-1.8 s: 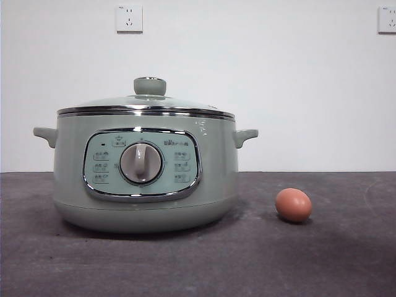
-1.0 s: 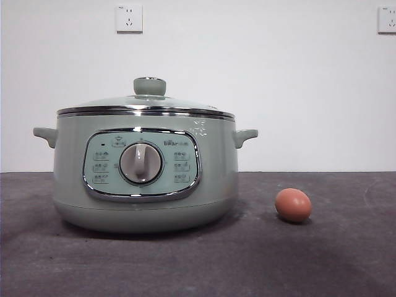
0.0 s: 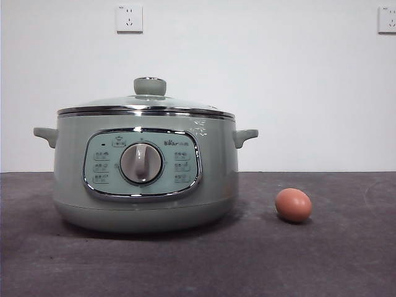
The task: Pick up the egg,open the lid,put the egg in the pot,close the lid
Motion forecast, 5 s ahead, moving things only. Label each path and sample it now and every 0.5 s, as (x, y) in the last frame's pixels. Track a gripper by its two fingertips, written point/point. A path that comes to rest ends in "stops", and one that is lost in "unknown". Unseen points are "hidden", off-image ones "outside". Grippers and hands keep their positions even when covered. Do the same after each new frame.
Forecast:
brown egg: (293, 205) (293, 205) (293, 205) (293, 205) (300, 200) (328, 123) (364, 20) (373, 12) (373, 12) (372, 12) (352, 14)
glass pot lid: (146, 103) (146, 103) (146, 103) (146, 103) (146, 103) (146, 103) (146, 103) (146, 103) (146, 103) (142, 95) (129, 71)
left gripper: outside outside outside outside outside outside (69, 28)/(102, 16) (136, 87)/(172, 79) (140, 90)/(168, 88) (134, 78)/(163, 76) (130, 69)/(160, 67)
right gripper: outside (340, 0)/(374, 11) (289, 141)/(340, 152) (273, 204)/(326, 206) (285, 204)/(322, 203) (314, 126)/(347, 130) (348, 20)/(385, 31) (359, 11)/(394, 25) (358, 11)/(394, 25) (357, 10)/(393, 24) (337, 13)/(370, 27)

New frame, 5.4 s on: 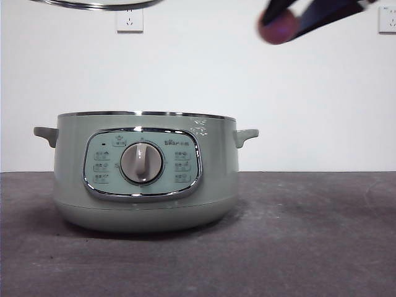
brown egg: (278, 26) (167, 101) hidden hidden hidden hidden hidden hidden hidden hidden hidden
glass pot lid: (96, 1) hidden hidden hidden (71, 3) (107, 53) (139, 90) (148, 101) stops
left gripper: outside outside outside outside outside (106, 26)/(137, 27) (136, 69)/(165, 72) (139, 87)/(169, 87) (139, 88)/(168, 90) (133, 93)/(172, 89) (98, 20)/(127, 0)
right gripper: (264, 24)/(290, 40) (155, 106)/(180, 111) (143, 162)/(169, 166) (137, 174)/(170, 180) outside outside outside outside outside outside outside

